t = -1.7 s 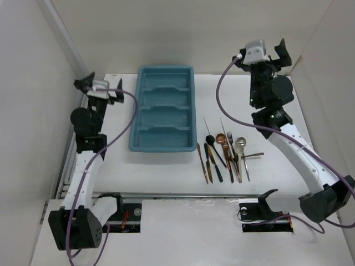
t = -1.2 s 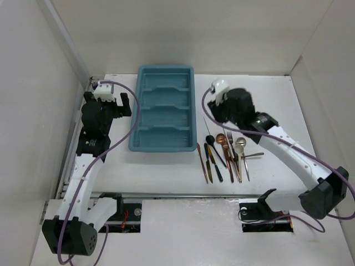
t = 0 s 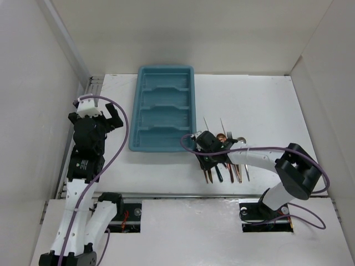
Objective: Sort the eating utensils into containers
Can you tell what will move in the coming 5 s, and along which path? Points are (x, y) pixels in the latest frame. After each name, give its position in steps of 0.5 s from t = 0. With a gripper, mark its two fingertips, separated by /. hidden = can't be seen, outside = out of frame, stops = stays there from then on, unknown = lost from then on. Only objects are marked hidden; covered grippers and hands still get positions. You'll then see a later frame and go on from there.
slim copper knife: (202, 163) (203, 162) hidden (165, 125) (165, 134) (164, 141) stops
gold knife with dark green handle: (209, 163) (209, 163) (210, 163) (211, 162) (211, 162) (211, 162) (211, 162) (212, 160) (199, 141) (178, 123) (173, 132)
robot's left gripper: (92, 116)/(116, 110) (89, 117)/(113, 110) (88, 117)/(112, 110) (88, 114)/(112, 108) (83, 115)/(107, 107) (86, 112)/(110, 106) (87, 113)/(111, 106) (86, 113)/(109, 106) (85, 113)/(109, 107) (84, 114)/(108, 107) (81, 116)/(105, 108)
robot's right gripper: (202, 167)/(205, 166) (202, 162)/(202, 162) (215, 156)/(215, 156) (176, 106)/(176, 106) (167, 140)/(167, 139) (191, 131)/(196, 125) (204, 147)/(210, 144) (207, 150)/(208, 149) (205, 135)/(207, 134) (166, 114)/(167, 112) (155, 142)/(159, 124)

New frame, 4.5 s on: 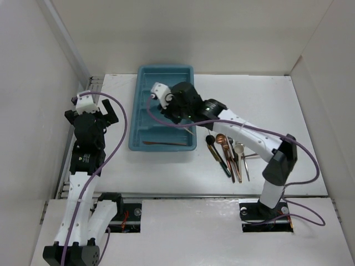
gold knife with dark green handle: (178, 122) (173, 132) (168, 141) stops
gold knife with dark green handle: (219, 161) (219, 161) (219, 161) (214, 149) (207, 134) (201, 119) (190, 120) (178, 132) (167, 144) stops
robot's left gripper: (84, 114)/(108, 107) (81, 116)/(105, 108) (89, 123)/(111, 114) (90, 123)/(112, 114) (89, 123)/(111, 114) (88, 122)/(110, 114) stops
robot's right gripper: (166, 114)/(167, 112) (155, 142)/(159, 124) (208, 150)/(213, 147) (220, 167)/(225, 165) (224, 168)/(224, 168) (206, 131)/(207, 131) (170, 131)/(171, 130) (186, 133)/(192, 123) (216, 153)/(223, 149) (216, 150)/(217, 149) (215, 149)/(217, 148)

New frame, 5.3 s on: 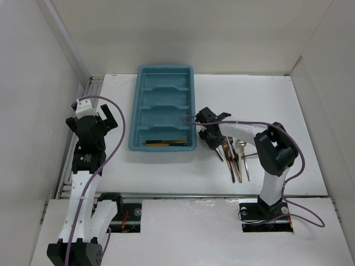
black spoon: (211, 146) (209, 121) (160, 115) (162, 121) (163, 122) (163, 122) (163, 122) (163, 122) (163, 122) hidden (163, 122)
beige spoon: (240, 161) (240, 161) (240, 161) (240, 161) (240, 161) (240, 161) (240, 161) (237, 154) (229, 138) hidden (155, 125)
robot's right gripper: (214, 148)/(215, 148) (210, 122)/(210, 122) (164, 115)/(165, 110) (190, 110)/(194, 106) (237, 156)/(241, 156) (242, 160)/(245, 160) (239, 160)/(243, 160) (239, 159)/(239, 159) (226, 125)/(227, 124) (160, 119)/(162, 114) (188, 106)/(190, 104)

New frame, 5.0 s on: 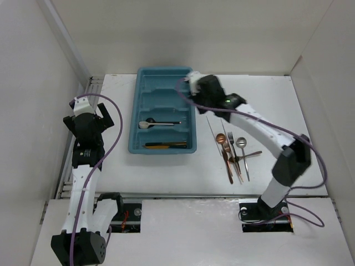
silver spoon: (244, 157) (244, 157) (245, 158) (245, 153) (245, 147) hidden hidden hidden (166, 119) stops
robot's right gripper: (196, 106)/(198, 105) (241, 151)/(242, 151) (244, 153)/(248, 153) (243, 150)/(243, 150) (249, 114)/(249, 114) (163, 93)/(163, 93) (158, 113)/(158, 113) (164, 107)/(169, 100) (234, 145)/(236, 145) (234, 147)/(235, 147) (236, 148)/(238, 148)

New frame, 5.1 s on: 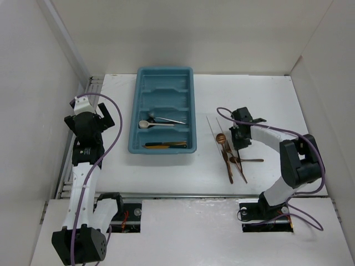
black fork: (238, 151) (240, 146) hidden hidden (163, 105) stops
brown wooden spoon: (246, 160) (246, 160) (246, 160) (246, 160) (246, 160) (246, 160) (246, 160) (256, 147) (257, 130) (219, 116) (171, 112)
copper fork: (235, 161) (236, 161) (236, 161) hidden (236, 161) (236, 161) (237, 161) (249, 158) (261, 160) (262, 170) (262, 171)
robot's right gripper: (236, 148)/(238, 148) (239, 141)/(239, 141) (178, 63)/(178, 63) (163, 94)/(169, 85) (186, 81)/(203, 71) (248, 149)/(263, 158) (244, 157)/(249, 164) (250, 158)/(250, 158) (262, 123)/(262, 123) (220, 99)/(220, 99) (169, 116)/(169, 116)

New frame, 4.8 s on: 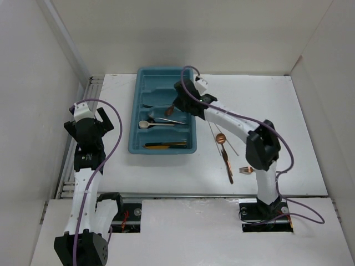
brown wooden spoon: (175, 106) (166, 121) (169, 125) stops
copper fork: (262, 171) (262, 171) (262, 171) (262, 171) (262, 171) (262, 170) (262, 165) (257, 155) (249, 138) (248, 133) (248, 133)
silver chopstick: (225, 137) (225, 137) (225, 137) (225, 137) (225, 137) (225, 137) (225, 137) (221, 131) (218, 128) stops
robot's left gripper: (82, 127)/(103, 118) (81, 129)/(103, 120) (79, 128)/(101, 119) (84, 120)/(106, 113) (80, 108)/(103, 101) (77, 109)/(99, 102) (73, 112)/(96, 104) (72, 113)/(95, 105) (71, 114)/(95, 105) (71, 115)/(94, 106) (71, 117)/(94, 108)
robot's right gripper: (177, 102)/(177, 102) (159, 111)/(165, 118) (151, 98)/(170, 95) (239, 138)/(255, 128) (250, 166)/(253, 148) (245, 173)/(245, 159) (245, 164)/(245, 160) (240, 152)/(241, 148) (233, 125)/(235, 122) (232, 124)/(240, 114) (245, 137)/(251, 130)

